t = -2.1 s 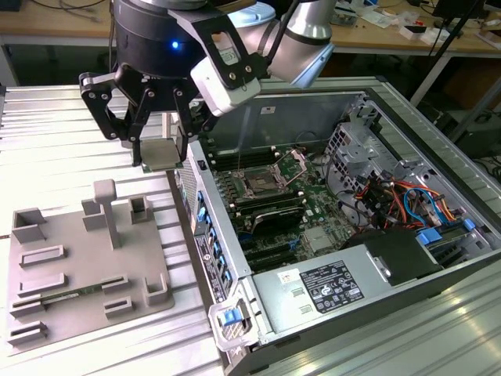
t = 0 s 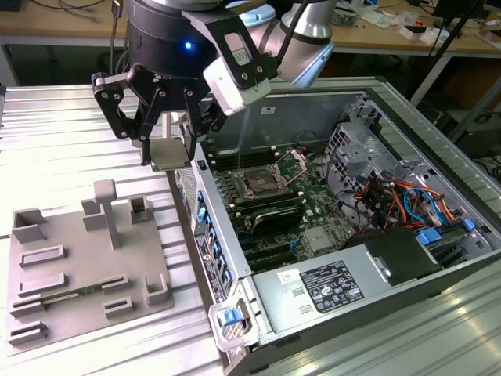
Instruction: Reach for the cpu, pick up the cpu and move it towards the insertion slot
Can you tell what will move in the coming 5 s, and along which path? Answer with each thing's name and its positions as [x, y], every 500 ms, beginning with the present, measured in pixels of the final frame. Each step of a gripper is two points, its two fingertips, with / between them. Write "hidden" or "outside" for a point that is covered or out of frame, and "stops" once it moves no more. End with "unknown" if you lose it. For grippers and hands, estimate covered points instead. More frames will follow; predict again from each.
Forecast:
square silver CPU chip: [169, 154] [173, 154] [177, 153] [183, 153] [192, 152] [201, 152] [210, 152] [214, 152] [218, 152] [223, 152] [228, 151]
gripper: [186, 159]/[149, 164] [189, 159]/[152, 164] [191, 159]/[154, 164] [196, 159]/[160, 163] [215, 157]/[180, 162] [218, 157]/[184, 161] [223, 157]/[190, 161] [227, 156]/[194, 161] [231, 156]/[199, 160] [236, 155]/[204, 160] [241, 155]/[210, 159]

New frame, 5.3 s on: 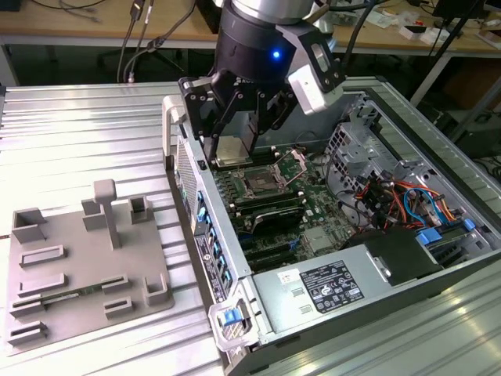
square silver CPU chip: [231, 151] [234, 151] [237, 151] [240, 150] [244, 150] [249, 150] [253, 150] [256, 149] [261, 148] [265, 148] [265, 148]
gripper: [243, 155]/[212, 159] [246, 155]/[215, 159] [248, 155]/[217, 159] [251, 154]/[220, 158] [255, 154]/[224, 158] [260, 154]/[230, 158] [263, 153]/[234, 158] [266, 153]/[237, 157] [271, 153]/[242, 157] [276, 151]/[248, 155] [277, 152]/[248, 155]

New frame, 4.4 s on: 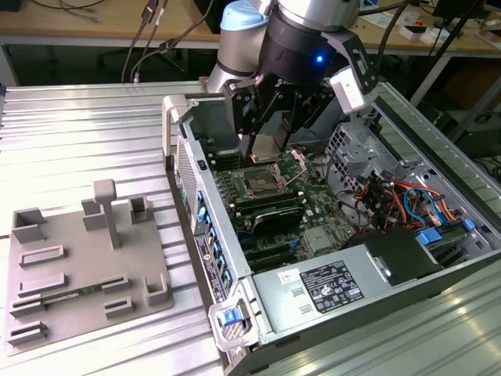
square silver CPU chip: [265, 148] [265, 148] [265, 148] [265, 148] [265, 148] [265, 147] [267, 147] [268, 146] [270, 145] [272, 144] [273, 143]
gripper: [275, 152]/[247, 155] [277, 152]/[248, 155] [277, 152]/[248, 155] [277, 152]/[248, 155] [277, 152]/[248, 155] [277, 153]/[248, 154] [277, 153]/[248, 154] [279, 152]/[250, 153] [280, 150]/[252, 152] [282, 149]/[253, 150] [283, 148]/[255, 148]

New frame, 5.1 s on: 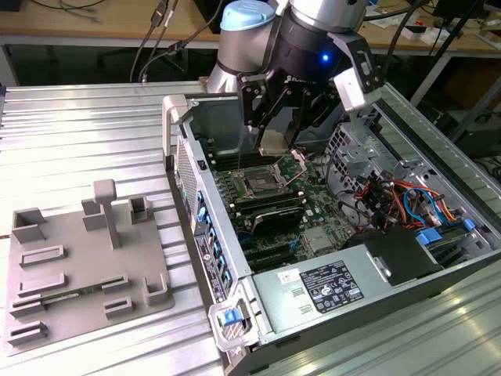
square silver CPU chip: [273, 143] [275, 141] [276, 139] [276, 136] [276, 136] [276, 135] [276, 135] [274, 133] [273, 129] stops
gripper: [284, 148]/[256, 148] [285, 147]/[257, 147] [286, 144]/[259, 144] [286, 142]/[259, 142] [286, 141]/[259, 141] [286, 141]/[259, 142] [285, 140]/[259, 141] [283, 137]/[257, 138] [282, 135]/[257, 135] stops

